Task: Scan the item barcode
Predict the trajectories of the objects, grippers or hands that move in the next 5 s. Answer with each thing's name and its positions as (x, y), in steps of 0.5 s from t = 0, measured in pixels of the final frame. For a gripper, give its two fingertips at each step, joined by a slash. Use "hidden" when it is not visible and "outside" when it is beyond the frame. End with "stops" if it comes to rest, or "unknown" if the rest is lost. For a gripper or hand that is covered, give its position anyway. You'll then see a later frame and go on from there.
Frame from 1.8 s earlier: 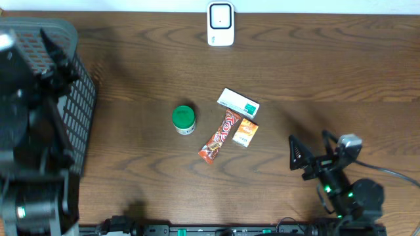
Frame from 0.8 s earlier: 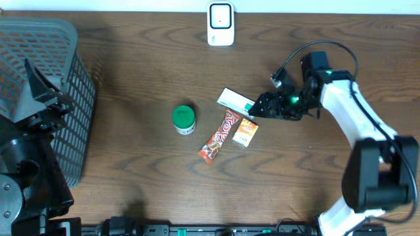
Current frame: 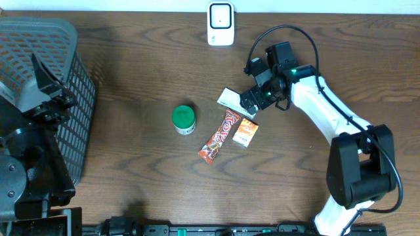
white and green box: (238, 103) (238, 103) (239, 98) (236, 109) (229, 115) (227, 108) (228, 69) (239, 33) (241, 12) (237, 12) (243, 12)
left gripper: (33, 54)/(0, 85) (33, 54)/(0, 85) (33, 54)/(0, 85) (33, 54)/(0, 85) (33, 54)/(0, 85) (35, 56)/(0, 85) (51, 77)/(6, 95) (92, 139)/(33, 149) (102, 172)/(47, 180) stops
right gripper: (247, 111)/(242, 100) (243, 117)/(240, 103) (244, 109)/(247, 98) (240, 120)/(244, 111) (233, 126)/(239, 117) (231, 121)/(237, 111) (232, 82)/(238, 73) (239, 49)/(246, 39) (236, 24)/(244, 16) (231, 19)/(240, 12) (239, 16)/(246, 11)

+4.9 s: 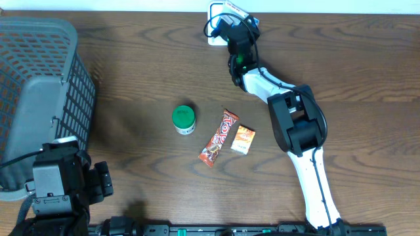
white and green box: (240, 14) (253, 4) hidden (417, 133) stops
right gripper: (234, 18)/(241, 12) (257, 9)/(265, 3) (364, 37)/(372, 35) (406, 114)/(413, 115) (354, 86)/(370, 77) (263, 92)/(292, 112) (244, 108)/(257, 142) (242, 115)/(246, 144) (239, 119)/(244, 145) (235, 122)/(243, 146) (235, 126)/(249, 142)

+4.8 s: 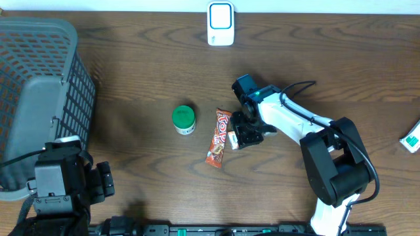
small orange packet: (241, 138) (251, 132) hidden hidden hidden (253, 129) (251, 132) hidden hidden hidden (251, 142)
right gripper: (234, 124)/(241, 147) (238, 130)/(261, 134) (242, 127)/(262, 135) (246, 123)/(258, 140) (251, 118)/(253, 144) (248, 118)/(256, 141) (240, 127)/(262, 138) (237, 130)/(264, 135) (235, 131)/(266, 132) (238, 133)/(263, 133) (237, 138)/(264, 139)

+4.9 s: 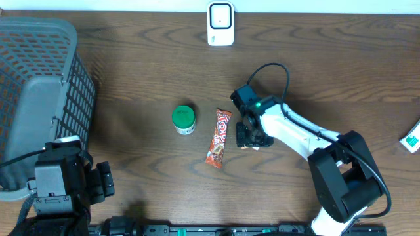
small orange packet: (251, 140) (250, 150) (250, 151) (250, 151) (249, 153) (241, 145) (224, 121) (218, 85) (227, 42) (220, 12) hidden
right gripper: (239, 139)/(263, 140) (230, 133)/(270, 133) (230, 138)/(268, 145) (231, 142)/(266, 157) (234, 146)/(263, 155) (230, 138)/(251, 146) (216, 114)/(226, 126) (211, 81)/(220, 89) (219, 44)/(236, 43) (211, 18)/(230, 16) (217, 31)/(235, 29)

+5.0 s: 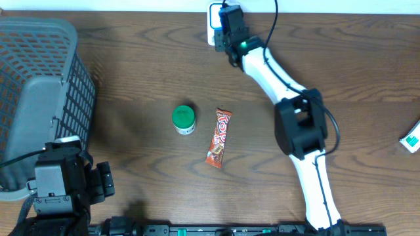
small orange packet: hidden (333, 64) (376, 115) (390, 130) stops
right gripper: (217, 31)/(235, 29) (303, 58)/(326, 57) (362, 100)/(387, 111) (361, 81)/(390, 102) (283, 111)/(313, 121) (206, 150)/(235, 148) (196, 159)/(223, 156) (196, 159)/(220, 156) (192, 157)/(219, 154) (196, 149)/(223, 147) (199, 140)/(228, 140)

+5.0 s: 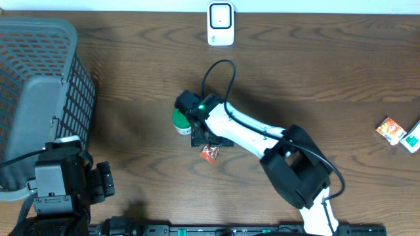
red candy bar: (218, 136) (213, 140) (201, 144) (208, 151) (215, 158) (222, 165) (230, 171) (215, 177) (206, 190) (205, 193) (205, 193)
right gripper: (199, 140)/(228, 140) (209, 147)/(217, 147) (199, 155)/(206, 152) (210, 165)/(214, 160) (216, 169)/(219, 164) (222, 173)/(223, 168) (228, 178)/(228, 172) (226, 177)/(218, 164) (242, 171)/(233, 159) (246, 179)/(221, 177) (235, 173)/(212, 176)

